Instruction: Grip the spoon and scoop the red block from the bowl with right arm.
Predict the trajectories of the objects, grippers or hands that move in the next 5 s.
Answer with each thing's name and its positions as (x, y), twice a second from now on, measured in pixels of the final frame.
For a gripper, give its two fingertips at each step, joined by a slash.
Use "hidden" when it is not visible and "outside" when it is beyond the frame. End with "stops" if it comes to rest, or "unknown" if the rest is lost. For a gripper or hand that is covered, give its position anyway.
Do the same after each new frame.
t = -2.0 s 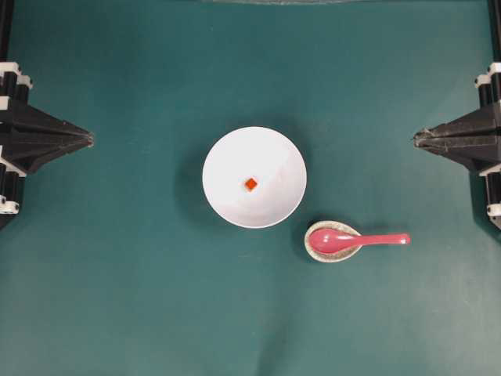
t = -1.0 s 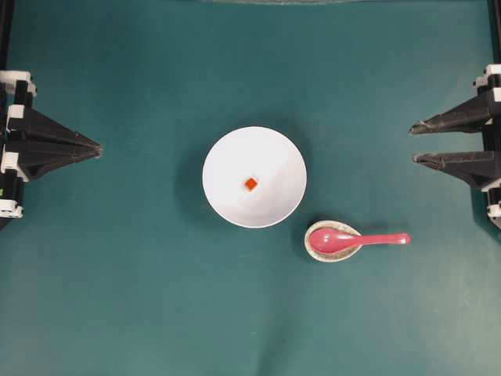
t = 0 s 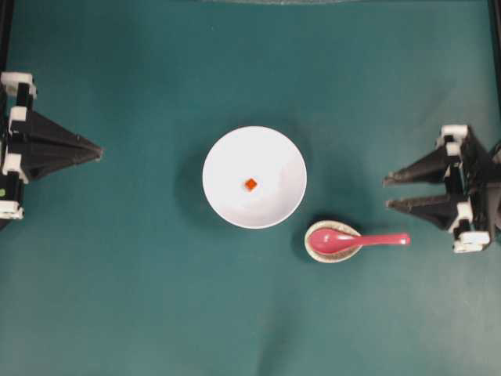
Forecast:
robot's right gripper: (395, 213)/(389, 169) (381, 230)/(379, 188) (374, 245)/(375, 205) (375, 255)/(375, 215) (373, 257)/(373, 219) (374, 256)/(375, 218) (374, 254)/(374, 215) (374, 256)/(374, 218) (373, 256)/(374, 217) (374, 250)/(374, 223) (375, 253)/(375, 226)

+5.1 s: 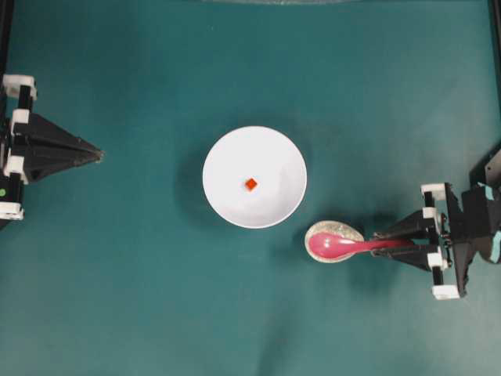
pinkish-red soup spoon: (355, 246) (340, 209) (338, 153) (321, 127) (292, 125) (288, 140) (289, 157) (291, 174) (280, 175) (267, 170) (254, 165)
small red block: (250, 184) (250, 184) (250, 184) (250, 184) (250, 184) (250, 184) (250, 184) (250, 184) (243, 180) (229, 173) (216, 166)
robot's left gripper: (106, 153)/(106, 160) (107, 154)/(106, 161) (107, 156)/(106, 164) (106, 140)/(106, 147) (100, 137)/(100, 144) (96, 136)/(96, 143) stops
robot's right gripper: (378, 256)/(376, 228) (364, 221)/(363, 191) (364, 164)/(364, 133) (352, 129)/(355, 102) (309, 132)/(317, 110) (308, 150)/(316, 126) (305, 186)/(311, 160) (302, 181)/(307, 156) (281, 182)/(286, 157) (263, 176)/(268, 150) (261, 171)/(267, 144)

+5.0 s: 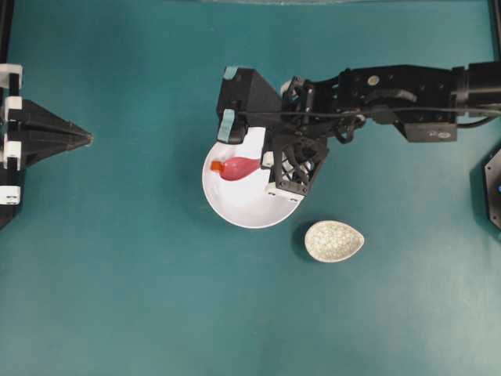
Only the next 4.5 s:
pinkish-red soup spoon: (254, 165) (253, 163) (253, 159) (255, 153) (265, 147) (276, 143) (287, 137) (296, 134) stops
small red block: (216, 166) (219, 163) (221, 160) (224, 151) (235, 143) (244, 140) (253, 135) (259, 133) stops
robot's left gripper: (96, 135)/(96, 142) (96, 136)/(96, 143) (96, 135)/(96, 142) (96, 135)/(96, 142) (96, 135)/(96, 142) (96, 135)/(96, 142) (96, 135)/(96, 142) (96, 137)/(96, 144) (96, 140)/(96, 147) (96, 147)/(96, 154)
robot's right gripper: (262, 171)/(267, 144) (257, 168)/(263, 141) (266, 169)/(271, 142) (268, 170)/(273, 143) (288, 160)/(294, 133) (296, 155)/(301, 127) (315, 153)/(318, 122) (320, 149)/(322, 115) stops

